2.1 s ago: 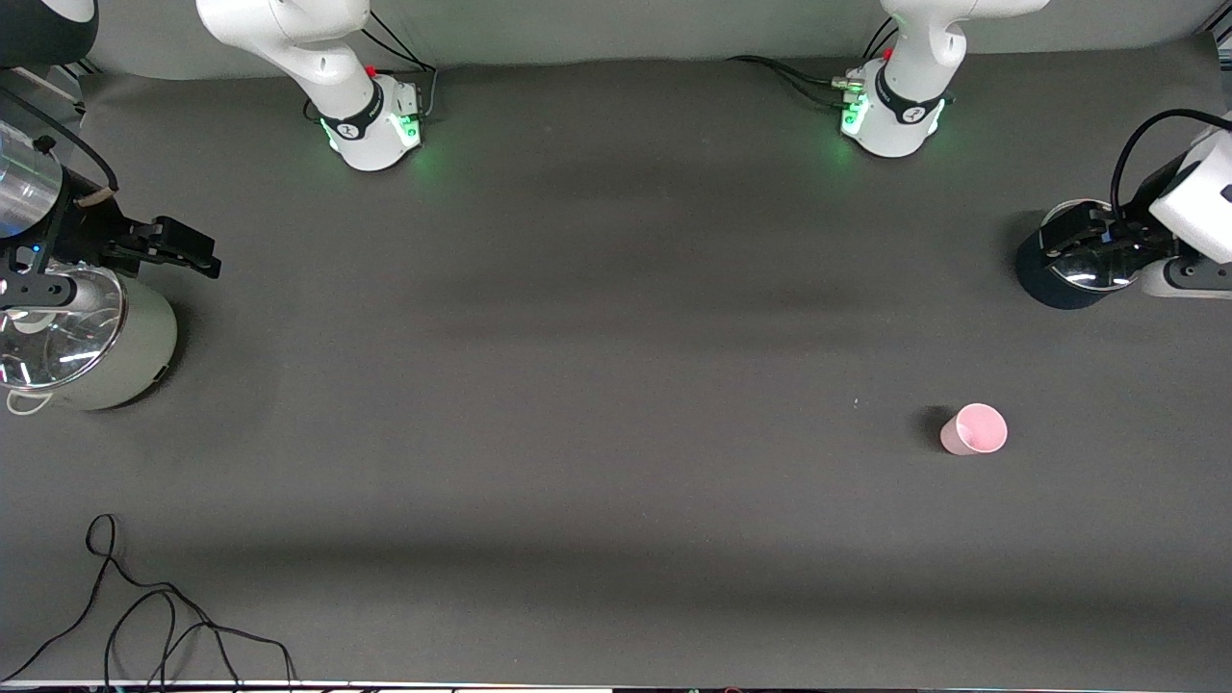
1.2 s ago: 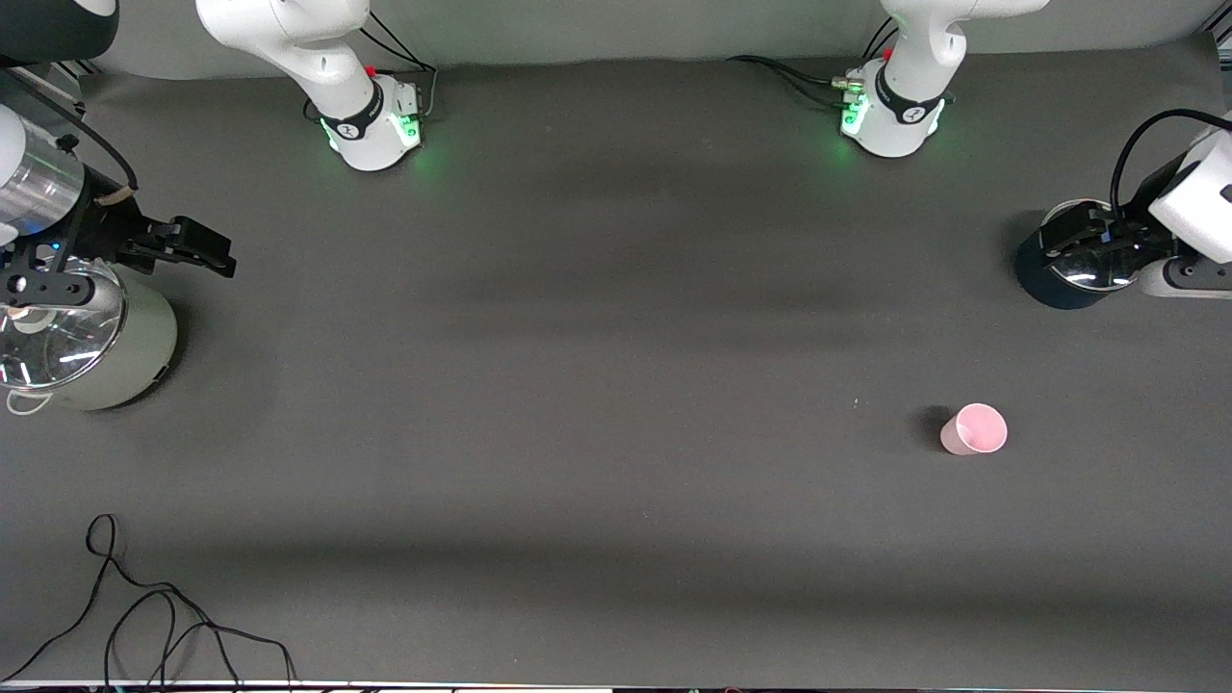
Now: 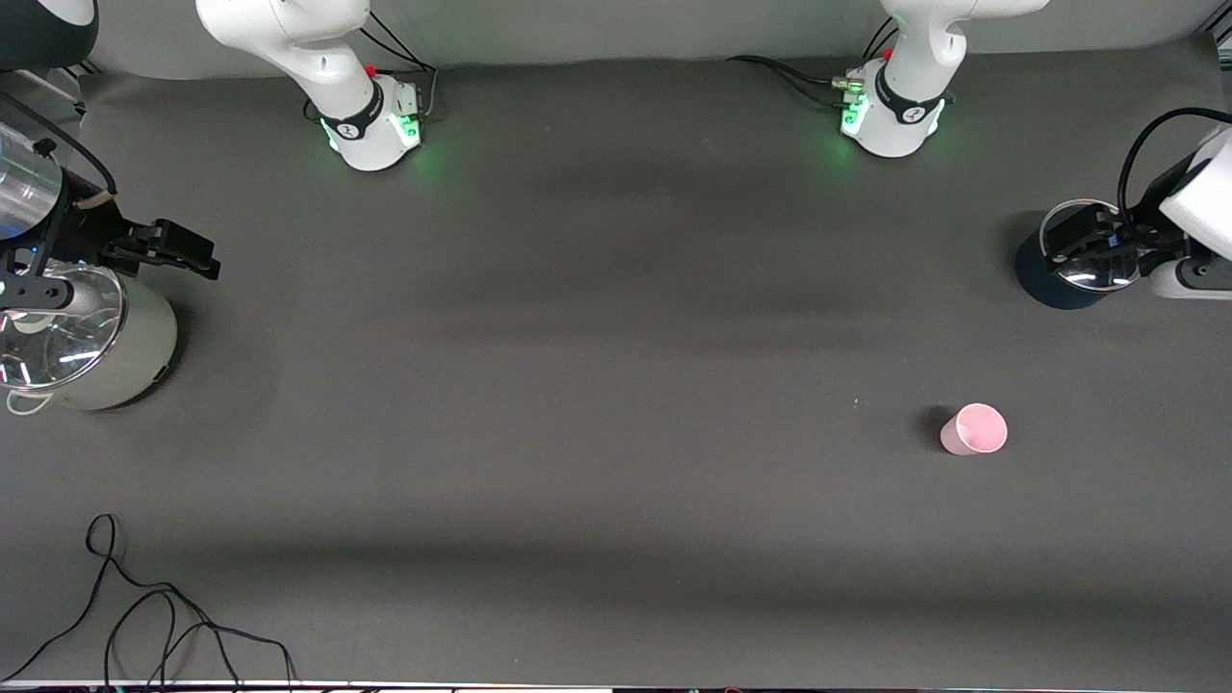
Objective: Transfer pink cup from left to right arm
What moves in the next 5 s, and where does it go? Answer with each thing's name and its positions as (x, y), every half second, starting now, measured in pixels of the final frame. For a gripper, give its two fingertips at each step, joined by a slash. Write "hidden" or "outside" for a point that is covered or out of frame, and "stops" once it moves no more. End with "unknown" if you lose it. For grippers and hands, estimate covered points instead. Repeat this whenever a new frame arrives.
robot's left gripper: (1050, 267)/(1136, 270) (1103, 296)/(1194, 324) (1150, 349)/(1225, 397) (1141, 388)/(1190, 449) (1125, 399)/(1159, 461) (1083, 393)/(1107, 451) (1029, 388)/(1053, 440) (995, 390)/(1018, 440) (970, 398)/(992, 447) (952, 408)/(974, 457) (951, 421)/(968, 455)

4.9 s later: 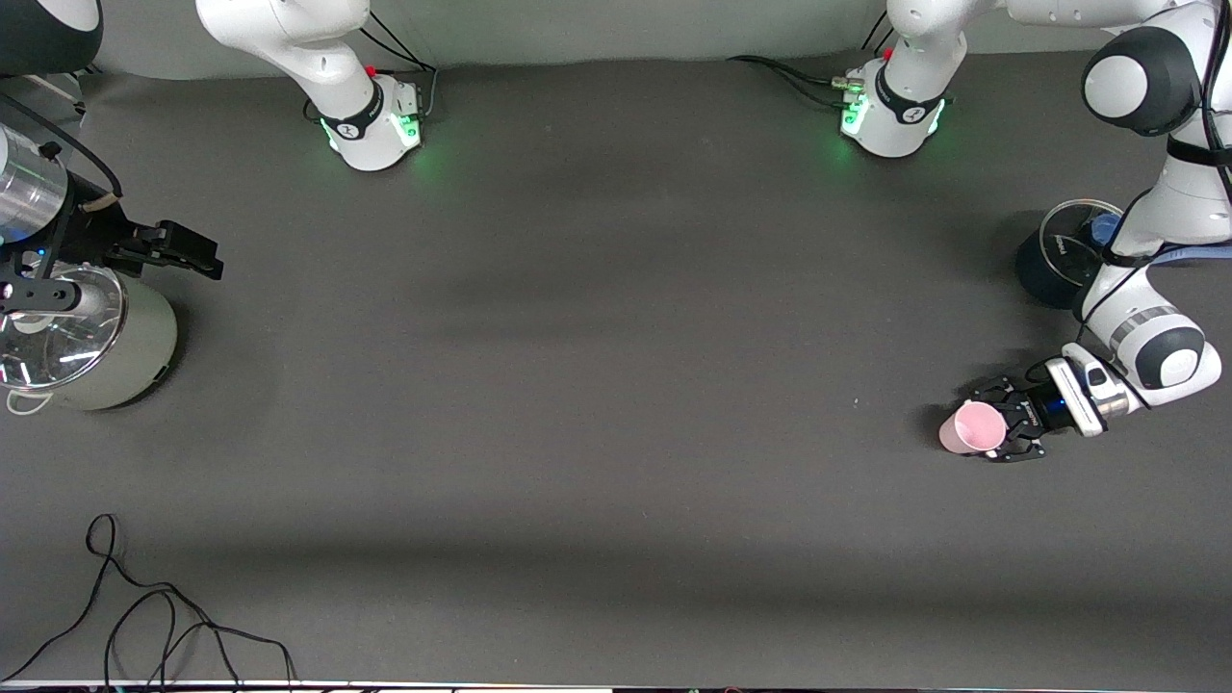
pink cup: (972, 427) (982, 436) (1011, 449) (957, 423) (857, 378) (773, 330) (698, 282) (666, 262) stops
robot's left gripper: (951, 417)/(969, 457) (956, 425)/(972, 459) (982, 434)/(999, 473) (932, 411)/(952, 453) (831, 370)/(855, 413) (698, 302)/(723, 343) (651, 260)/(673, 301) stops
robot's right gripper: (144, 269)/(217, 272) (144, 269)/(217, 272) (143, 269)/(217, 272) (143, 269)/(217, 272) (134, 271)/(207, 272) (132, 271)/(206, 272) (159, 271)/(228, 269) (247, 266)/(302, 271) (416, 265)/(471, 281) (548, 273)/(606, 302) (587, 246)/(648, 271)

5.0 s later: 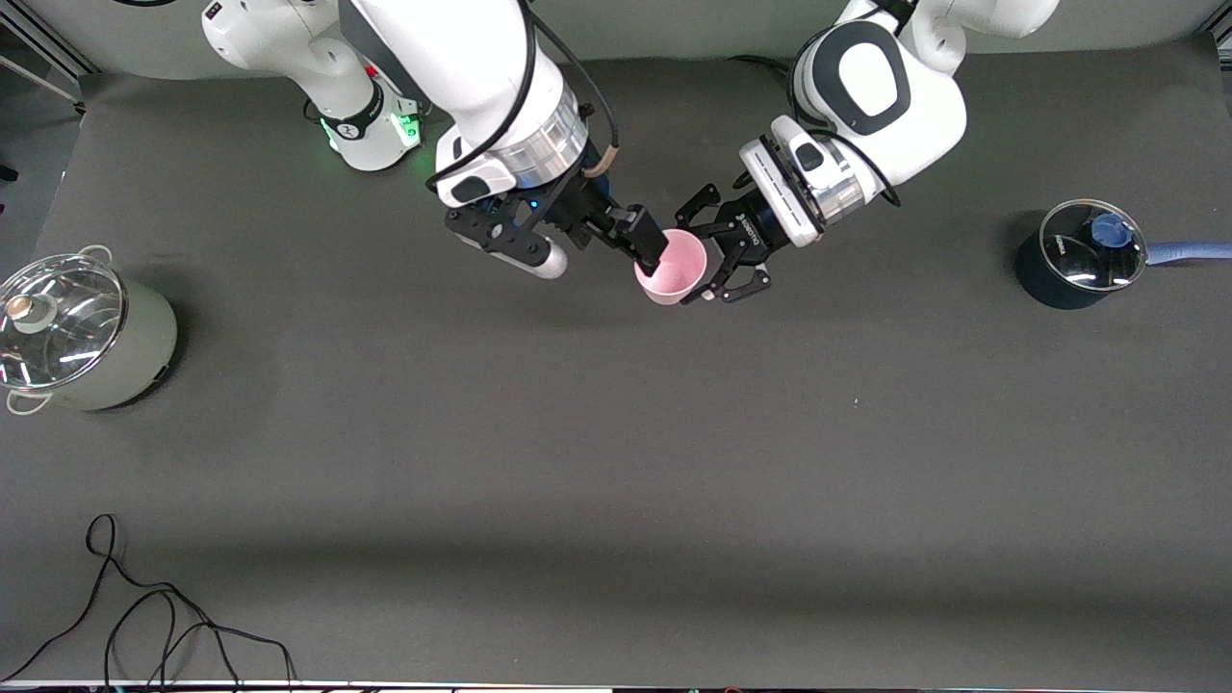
pink cup: (670, 266) (670, 268) (670, 268) (668, 267) (655, 265) (574, 259) (382, 274) (266, 337) (299, 350) (332, 364) (354, 373)
robot's left gripper: (653, 260)/(677, 301) (654, 260)/(677, 302) (654, 261)/(677, 302) (655, 262)/(679, 303) (654, 256)/(684, 306) (659, 254)/(694, 312) (722, 289)/(761, 350) (798, 282)/(823, 347) (907, 244)/(921, 309) (995, 222)/(1030, 279) (1028, 226)/(1087, 269)
robot's right gripper: (587, 246)/(648, 271) (612, 245)/(672, 272) (629, 245)/(673, 275) (648, 260)/(653, 264) (645, 260)/(649, 263) (563, 251)/(568, 254) (354, 274)/(360, 275) (250, 338)/(255, 338) (291, 366)/(295, 366) (332, 370)/(336, 370) (330, 374)/(342, 374)

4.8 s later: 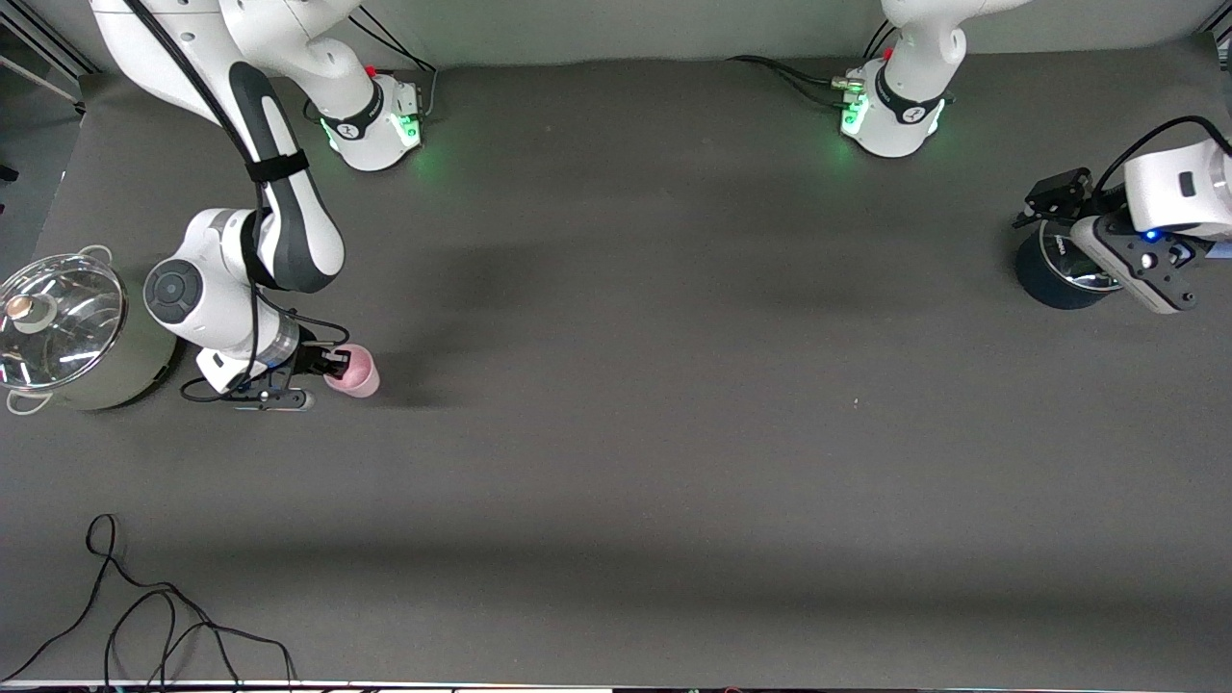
robot's left gripper: (1017, 223)/(1069, 270) (1055, 227)/(1126, 261) (1046, 228)/(1130, 236) (1060, 263)/(1145, 267) (1039, 275)/(1123, 279) (1047, 274)/(1132, 278) (1059, 264)/(1146, 268) (1055, 246)/(1140, 255) stops
robot's right gripper: (333, 373)/(338, 374) (320, 371)/(349, 371) (267, 341)/(319, 337) (167, 310)/(231, 301) (120, 283)/(193, 273) (125, 279)/(197, 270) (126, 274)/(198, 265) (135, 274)/(207, 264) (120, 260)/(192, 250) (128, 259)/(202, 250) (128, 260)/(202, 250)

